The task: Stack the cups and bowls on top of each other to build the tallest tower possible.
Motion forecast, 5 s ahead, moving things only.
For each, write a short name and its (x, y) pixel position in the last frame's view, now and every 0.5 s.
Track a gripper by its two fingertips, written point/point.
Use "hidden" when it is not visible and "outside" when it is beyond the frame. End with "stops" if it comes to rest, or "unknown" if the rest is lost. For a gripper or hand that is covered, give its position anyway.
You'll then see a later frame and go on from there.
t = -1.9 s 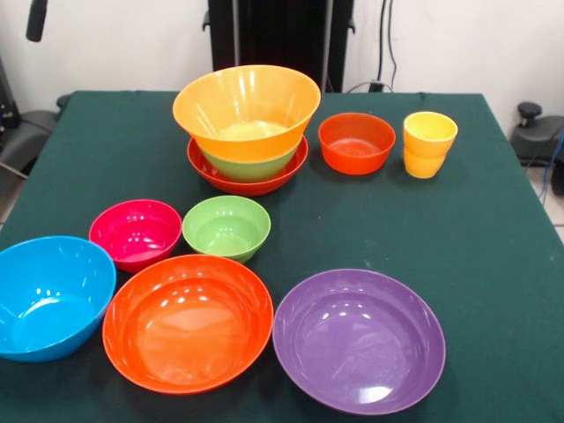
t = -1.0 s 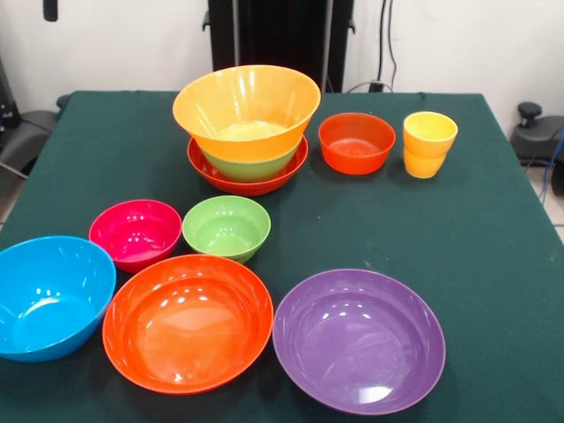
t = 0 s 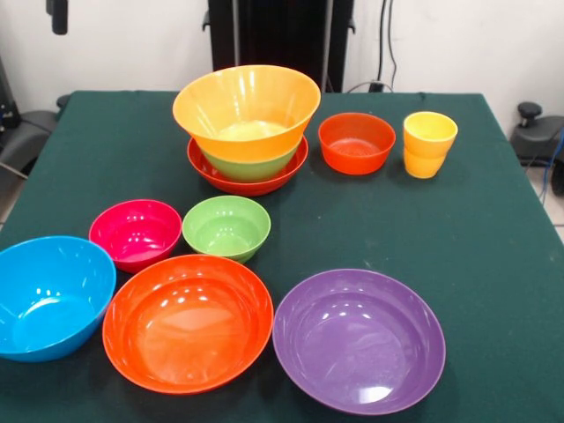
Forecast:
gripper: (57, 34)/(52, 20) (80, 61)/(71, 45) (104, 90)/(91, 72) (110, 123)/(96, 103) (107, 143)/(95, 121) (116, 150)/(109, 126) (136, 173)/(132, 147) (139, 205)/(138, 176) (136, 236)/(135, 204) (159, 275)/(156, 241) (166, 282)/(163, 248)

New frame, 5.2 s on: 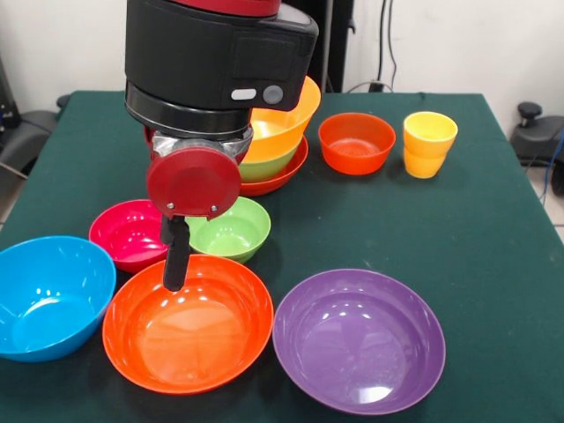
gripper: (166, 282)/(163, 248) (153, 274)/(153, 241) (143, 269)/(144, 237) (141, 278)/(142, 247) (133, 302)/(133, 270) (138, 320)/(137, 288) (140, 321)/(140, 289) (144, 327)/(143, 295) (162, 357)/(158, 322) (182, 372)/(176, 336) (191, 372)/(184, 335)

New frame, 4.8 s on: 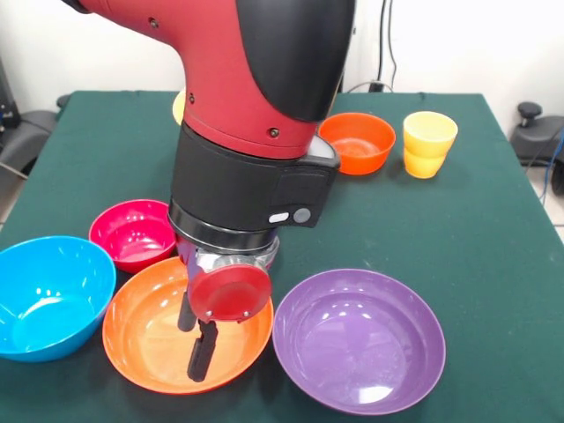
gripper: (189, 372)/(182, 335) (189, 372)/(181, 335) (187, 374)/(180, 338) (185, 378)/(178, 343) (186, 387)/(179, 352) (188, 389)/(181, 354) (181, 390)/(174, 355) (157, 410)/(151, 375) (157, 417)/(151, 382) stops

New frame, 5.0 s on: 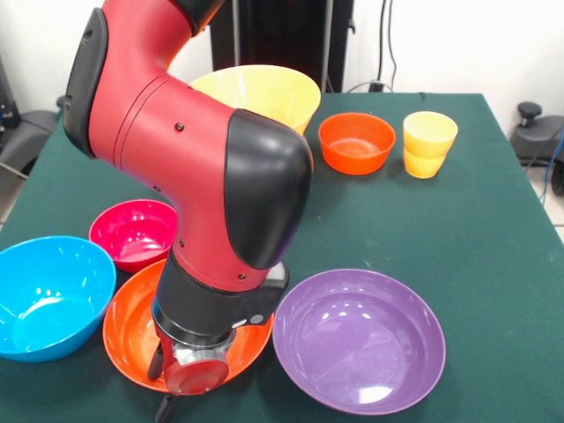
wide orange bowl: (188, 324) (194, 303) (191, 301) stops
gripper: (159, 418)/(152, 383) (145, 368)/(143, 335) (113, 307)/(116, 275) (106, 297)/(109, 265) (108, 295)/(111, 264) (118, 309)/(119, 278) (133, 333)/(132, 302) (143, 341)/(141, 310) (140, 341)/(139, 309) (114, 315)/(116, 283) (91, 296)/(96, 264)

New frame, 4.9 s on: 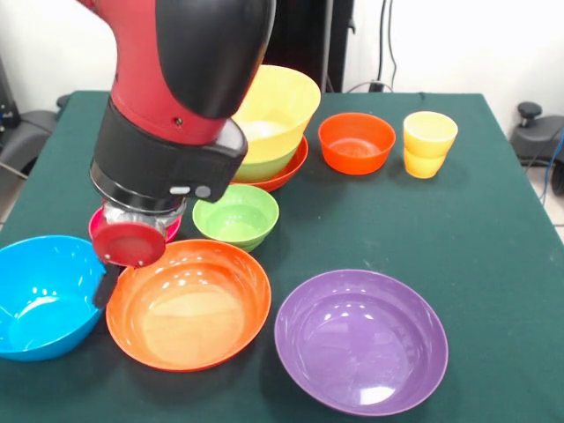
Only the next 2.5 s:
gripper: (104, 306)/(107, 275) (90, 295)/(94, 262) (94, 304)/(98, 271) (111, 327)/(112, 292) (125, 348)/(127, 313) (119, 362)/(124, 326)

